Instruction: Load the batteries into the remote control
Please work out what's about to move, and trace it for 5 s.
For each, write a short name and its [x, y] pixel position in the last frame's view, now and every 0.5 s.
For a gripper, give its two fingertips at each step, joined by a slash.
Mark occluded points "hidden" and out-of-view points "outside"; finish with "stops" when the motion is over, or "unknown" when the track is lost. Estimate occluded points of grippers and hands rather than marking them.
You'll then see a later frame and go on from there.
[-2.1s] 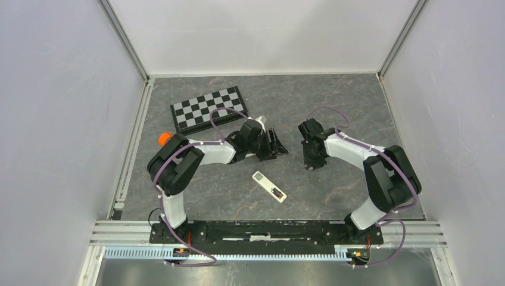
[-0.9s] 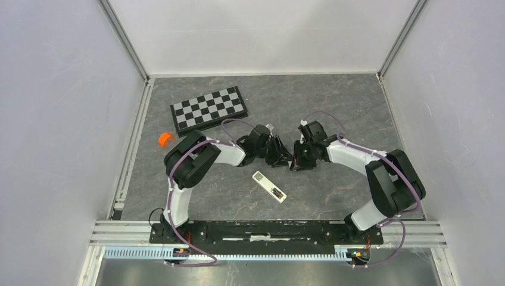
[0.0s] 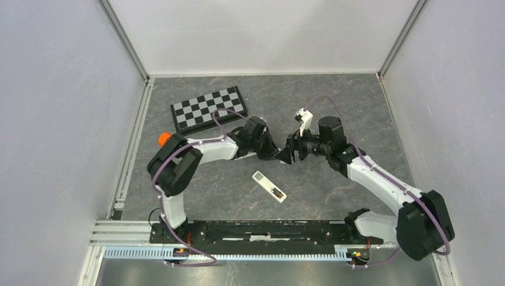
small white battery cover: [282, 160] [269, 147] [267, 157] [267, 158] [267, 158] [267, 159] [267, 158] [269, 155] [271, 152] hidden hidden
robot's left gripper: [283, 157]/[283, 157] [272, 147]/[272, 147] [267, 153]/[267, 153] [268, 154]/[268, 154] [268, 154]/[268, 154] [269, 154]/[269, 154] [268, 154]/[268, 154] [266, 155]/[270, 152] [245, 155]/[259, 145] [233, 165]/[249, 158] [237, 174]/[252, 168]
robot's right gripper: [275, 156]/[285, 147] [269, 186]/[264, 167] [266, 180]/[265, 160] [264, 173]/[266, 158] [265, 169]/[268, 160] [265, 160]/[266, 157] [265, 160]/[266, 157] [267, 156]/[267, 156] [271, 164]/[271, 164] [264, 190]/[264, 190] [274, 190]/[274, 190]

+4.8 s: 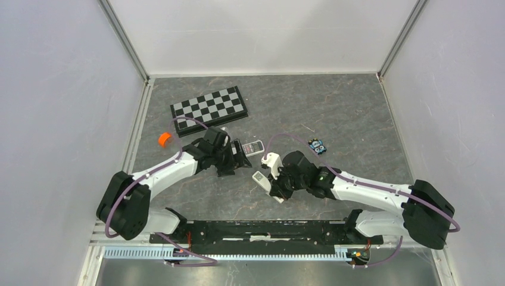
small white battery cover: hidden [279, 179] [279, 178] [281, 169] [283, 165] [285, 167] [283, 173] stops
robot's left gripper: [235, 172]/[251, 166] [239, 180]/[253, 174] [240, 182]/[254, 176] [245, 192]/[253, 188] [270, 198]/[274, 198] [266, 198]/[274, 198] [255, 194]/[269, 194] [247, 189]/[260, 185] [249, 188]/[259, 184] [251, 188]/[259, 185] [253, 188]/[260, 185]
robot's right gripper: [270, 193]/[270, 193] [278, 184]/[278, 184] [281, 175]/[281, 175] [284, 166]/[284, 166] [287, 161]/[287, 161] [288, 163]/[288, 163] [288, 173]/[288, 173] stops

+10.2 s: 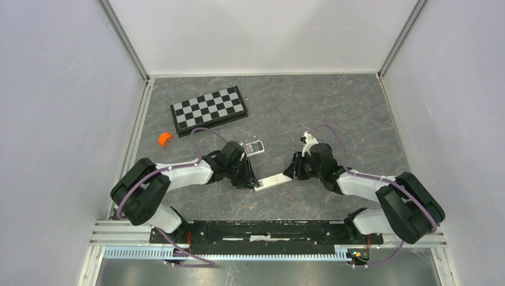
robot's left gripper: [254, 186]/[259, 185] [255, 187]/[259, 185] [255, 187]/[259, 185] [256, 186]/[260, 184] [256, 186]/[260, 184] [256, 186]/[260, 184] [256, 186]/[260, 184] [256, 186]/[260, 184] [246, 174]/[256, 171] [218, 151]/[238, 146] [165, 133]/[190, 128]
robot's right gripper: [283, 174]/[287, 174] [283, 174]/[287, 174] [282, 175]/[289, 174] [282, 179]/[292, 177] [285, 179]/[294, 175] [288, 175]/[293, 173] [289, 175]/[292, 174] [287, 175]/[290, 175] [288, 172]/[302, 168] [311, 142]/[333, 138] [358, 125]/[389, 129]

